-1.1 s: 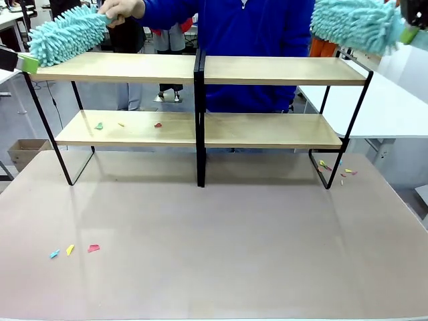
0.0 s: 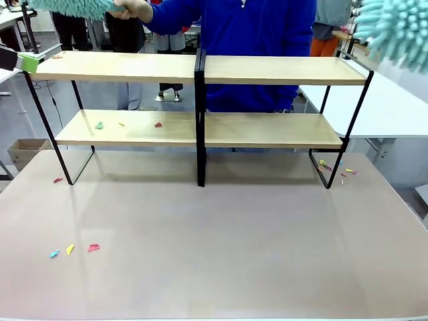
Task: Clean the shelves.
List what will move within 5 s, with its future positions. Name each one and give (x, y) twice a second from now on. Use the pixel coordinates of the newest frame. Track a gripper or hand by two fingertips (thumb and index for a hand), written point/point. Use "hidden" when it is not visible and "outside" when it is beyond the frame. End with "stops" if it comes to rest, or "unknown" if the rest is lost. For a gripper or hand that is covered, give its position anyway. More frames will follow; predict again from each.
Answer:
turquoise microfiber duster: (401, 30) (401, 32) (400, 34) (400, 34) (388, 103) (372, 191) (356, 227) (340, 216) (340, 217) (337, 227) (331, 232)
turquoise microfiber duster: (77, 4) (91, 17) (105, 31) (92, 20) hidden hidden (194, 148) hidden (177, 89) (173, 94) (128, 102)
left gripper: (38, 65)/(32, 70) (38, 65)/(32, 70) (38, 65)/(32, 70) (38, 65)/(32, 70) (49, 81)/(43, 85) (82, 123)/(70, 130) (102, 154)/(87, 165) (99, 169)/(89, 180) (95, 185)/(87, 194) (96, 181)/(88, 191) (96, 181)/(88, 191)
right gripper: outside outside outside outside outside outside outside (417, 227)/(415, 218) (417, 220)/(418, 215) (414, 199)/(425, 209) outside
hand on the left: (114, 3)/(111, 12) (122, 8)/(117, 12) (129, 14)/(124, 11) (121, 10)/(115, 10) (111, 2)/(106, 6) (151, 71)/(147, 75) (183, 132)/(179, 136) (180, 129)/(175, 132) (156, 52)/(150, 57) (165, 53)/(158, 56) (148, 57)/(142, 57)

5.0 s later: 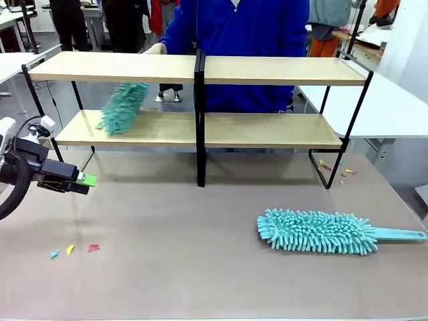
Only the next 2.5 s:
turquoise microfiber duster: (128, 102) (143, 98) (158, 93) (167, 91) hidden hidden
hand on the left: (148, 57)/(142, 57) (147, 57)/(140, 57) (145, 57)/(139, 57) (153, 75)/(147, 76) (176, 121)/(171, 123) (190, 148)/(185, 151)

